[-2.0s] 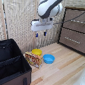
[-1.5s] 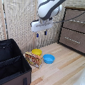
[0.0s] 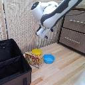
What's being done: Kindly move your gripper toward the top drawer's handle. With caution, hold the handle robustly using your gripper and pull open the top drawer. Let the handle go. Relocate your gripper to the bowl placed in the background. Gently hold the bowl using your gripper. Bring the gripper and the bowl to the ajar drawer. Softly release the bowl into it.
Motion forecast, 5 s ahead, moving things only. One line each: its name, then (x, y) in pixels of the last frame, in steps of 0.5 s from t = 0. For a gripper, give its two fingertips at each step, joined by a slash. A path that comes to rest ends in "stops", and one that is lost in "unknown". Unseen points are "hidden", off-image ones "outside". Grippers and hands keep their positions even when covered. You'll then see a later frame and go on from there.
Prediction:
brown fabric drawer: (75, 21) (75, 21) (75, 21) (75, 21) (75, 21) (75, 21) (75, 21) (75, 21) (75, 21) (73, 22) (72, 23)
gripper: (52, 31)/(47, 37) (53, 28)/(49, 34) (55, 26)/(51, 33) (58, 25)/(55, 33) (65, 22)/(61, 30) (74, 17)/(70, 25) (83, 14)/(78, 22) (83, 16)/(79, 23) (82, 20)/(81, 23) (79, 22)/(78, 23) (74, 24)/(73, 25)

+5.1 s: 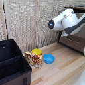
gripper: (74, 24)/(73, 25) (72, 22)/(70, 28) (70, 20)/(68, 28) (64, 22)/(62, 30) (60, 27)/(59, 35) (58, 31)/(57, 38) (58, 33)/(56, 40) (56, 37)/(53, 43) (54, 40)/(50, 45) (52, 40)/(48, 45) (49, 41)/(44, 45)

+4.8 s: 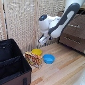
yellow bowl: (37, 52) (37, 52) (37, 52) (37, 52) (37, 52) (37, 52) (37, 52) (37, 52) (37, 52) (36, 48) (36, 39)
gripper: (50, 40)/(46, 44) (47, 43)/(42, 47) (46, 44)/(41, 47) (47, 42)/(41, 43) (46, 43)/(39, 43) (44, 46)/(37, 47) (44, 50)/(37, 51) (45, 52)/(39, 53) (43, 53)/(41, 53) (40, 49)/(40, 49) (41, 39)/(41, 39)

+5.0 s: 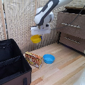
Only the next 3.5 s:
yellow bowl: (36, 39) (39, 29) (42, 18) (46, 11) (53, 4) (61, 0) (68, 2) (75, 4)
gripper: (41, 39)/(41, 39) (44, 29)/(44, 29) (47, 19)/(47, 19) (52, 11)/(52, 11) (59, 3)/(59, 3) outside outside (82, 3)/(82, 3)

